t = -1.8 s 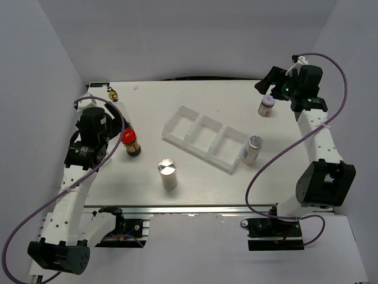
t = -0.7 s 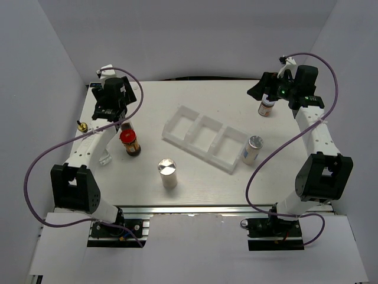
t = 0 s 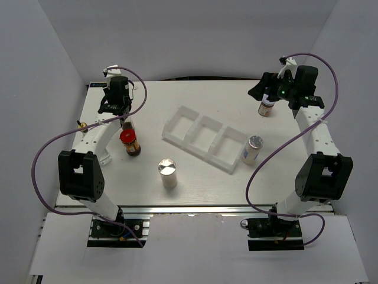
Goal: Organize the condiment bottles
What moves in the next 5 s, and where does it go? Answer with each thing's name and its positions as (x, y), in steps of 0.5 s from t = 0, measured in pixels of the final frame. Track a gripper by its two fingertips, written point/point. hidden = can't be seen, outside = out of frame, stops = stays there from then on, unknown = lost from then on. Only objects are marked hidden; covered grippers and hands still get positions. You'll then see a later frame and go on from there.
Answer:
glass bottle with dark contents: (121, 113) (134, 105) (148, 96) (170, 98) (185, 101) (186, 103) stops
robot's left gripper: (114, 99)/(122, 97) (121, 97)/(129, 95) (144, 74)/(152, 75) (178, 67)/(186, 70) (185, 76)/(192, 80) (186, 81)/(193, 84) (190, 87)/(196, 90) (186, 84)/(193, 86) (180, 82)/(198, 88) (166, 84)/(186, 87) (118, 113)/(139, 105)

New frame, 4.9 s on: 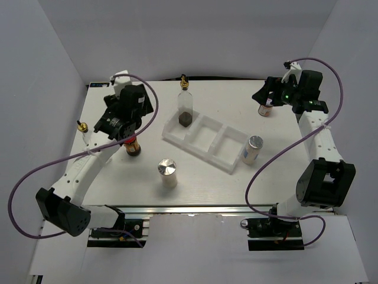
clear glass bottle with gold spout: (95, 145) (95, 145) (95, 145) (95, 145) (95, 145) (96, 127) (111, 104) (139, 106) (167, 109) (174, 110) (175, 114)
robot's left gripper: (122, 110)/(143, 103) (92, 138)/(111, 126) (73, 137)/(91, 123) (77, 132)/(91, 122) (81, 132)/(88, 127) (78, 118)/(85, 113) (99, 80)/(108, 76) (142, 81)/(151, 79) (166, 84)/(174, 86) (173, 86)/(181, 88) (174, 93)/(182, 96)

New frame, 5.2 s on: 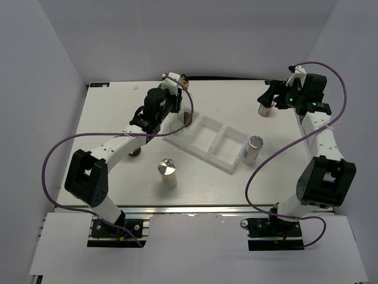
shaker with shiny steel lid: (168, 174) (168, 174) (168, 174) (168, 174) (168, 174) (170, 170) (182, 144) (201, 120) (207, 116) (208, 119) (207, 120)
robot's left gripper: (174, 94)/(182, 97) (170, 91)/(187, 97) (157, 92)/(178, 94) (158, 124)/(176, 128) (163, 157)/(180, 162) (162, 168)/(176, 174) (171, 147)/(186, 154) (193, 112)/(208, 118) (203, 107)/(217, 113) (200, 113)/(215, 119) (199, 111)/(213, 116)
robot's right gripper: (258, 99)/(273, 99) (258, 100)/(273, 100) (258, 100)/(272, 101) (256, 99)/(271, 99) (254, 102)/(268, 101) (254, 102)/(268, 102) (254, 102)/(268, 102) (258, 99)/(274, 99) (261, 99)/(277, 99) (262, 99)/(278, 100) (252, 115)/(271, 117)

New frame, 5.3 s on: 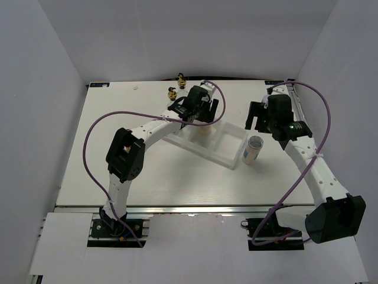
shaker with blue label: (252, 150) (252, 150) (253, 151) (236, 142) (211, 130) (203, 129) (201, 131) stops
red-lidded sauce jar: (131, 143) (131, 143) (131, 143) (131, 143) (131, 143) (131, 143) (131, 143) (131, 143) (133, 144) (147, 146) (194, 145)
robot's left gripper: (199, 112)/(213, 117) (197, 110)/(214, 116) (194, 102)/(212, 109) (165, 120)/(185, 122) (131, 129)/(151, 123) (120, 134)/(139, 125) (119, 136)/(137, 127) (119, 138)/(136, 130) (121, 140)/(135, 133) (131, 142)/(146, 137) (186, 135)/(200, 141)
robot's right gripper: (247, 122)/(267, 125) (245, 137)/(264, 139) (248, 141)/(262, 142) (249, 119)/(264, 119) (204, 121)/(215, 114) (196, 121)/(207, 115) (194, 128)/(204, 121) (193, 125)/(208, 116) (201, 114)/(219, 106) (239, 110)/(260, 112) (267, 109)/(287, 116)

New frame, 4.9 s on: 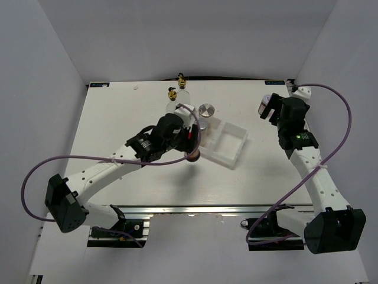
red-lidded sauce jar: (190, 147) (226, 124) (230, 128) stops
small white-lidded jar: (266, 105) (266, 105) (266, 105) (266, 105) (266, 105) (266, 107) (265, 109) (258, 112) (245, 125) (233, 138) (225, 145)
robot's left gripper: (183, 136)/(197, 142) (221, 113)/(235, 120) (225, 119)/(237, 126) (227, 120)/(239, 128) (227, 116)/(242, 126) (218, 97)/(236, 107) (138, 109)/(160, 106) (117, 120)/(136, 111) (118, 123)/(136, 115) stops
robot's right gripper: (267, 108)/(286, 115) (279, 108)/(297, 117) (280, 110)/(297, 120) (278, 107)/(295, 115) (270, 94)/(287, 100) (262, 99)/(278, 103) (260, 103)/(272, 105) (250, 94)/(264, 93) (216, 135)/(228, 129) (220, 144)/(233, 140) (218, 144)/(232, 142)

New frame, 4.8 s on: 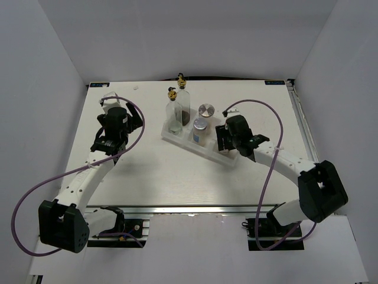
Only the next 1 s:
robot's right gripper: (219, 143)/(232, 140) (217, 145)/(233, 142) (227, 128)/(246, 127)

